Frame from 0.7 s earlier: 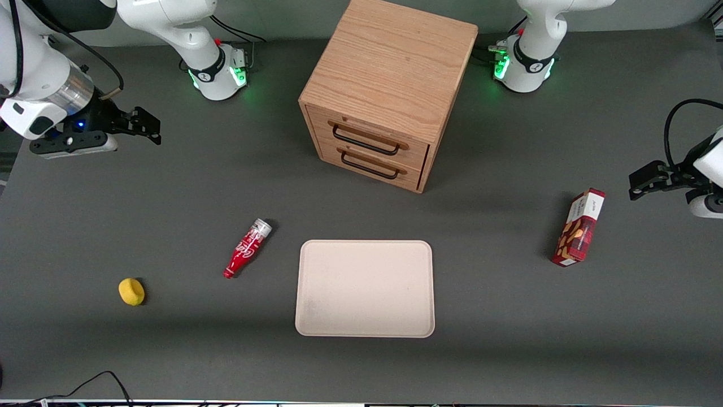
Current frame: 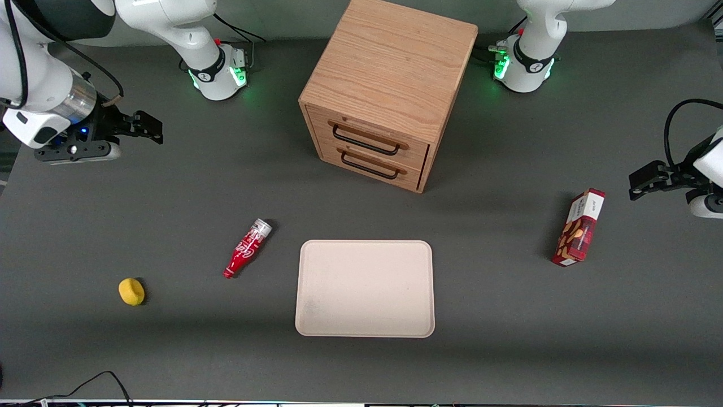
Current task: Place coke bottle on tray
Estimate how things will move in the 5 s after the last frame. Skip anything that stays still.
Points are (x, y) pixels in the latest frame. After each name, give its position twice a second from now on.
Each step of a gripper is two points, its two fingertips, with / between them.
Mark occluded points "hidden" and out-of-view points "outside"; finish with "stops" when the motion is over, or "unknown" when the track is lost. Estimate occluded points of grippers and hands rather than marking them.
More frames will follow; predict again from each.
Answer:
red coke bottle: (249, 246) (249, 246) (249, 246) (249, 246) (249, 246) (248, 246) (243, 245) (229, 241) (205, 211) (186, 185) (223, 203)
gripper: (120, 144)/(160, 140) (172, 173)/(211, 175) (233, 225)/(265, 235) (242, 233)/(269, 246) (234, 235)/(258, 249) (239, 236)/(260, 251) (244, 240)/(256, 249) (237, 241)/(250, 251) (208, 205)/(225, 216) (173, 167)/(194, 178) (211, 189)/(232, 197)

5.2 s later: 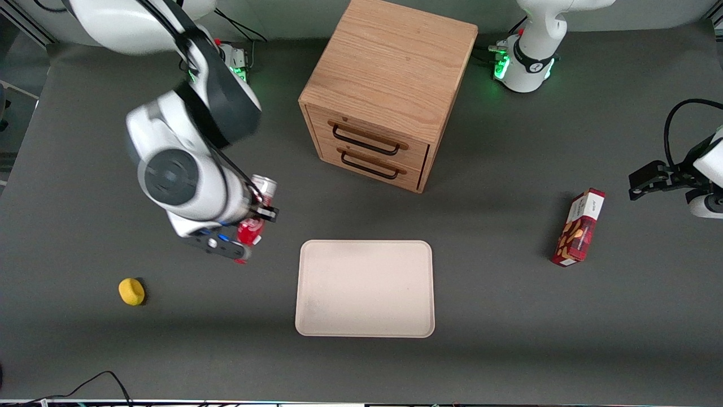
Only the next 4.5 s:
red coke bottle: (254, 217) (293, 267) (316, 285) stops
gripper: (246, 207)/(267, 214) (286, 256)/(305, 262) (308, 280)/(326, 281) (307, 283)/(325, 283) (304, 285)/(322, 285) (297, 284)/(328, 285) (297, 284)/(328, 285) (288, 270)/(321, 271) (222, 211)/(259, 211) (143, 169)/(181, 163)

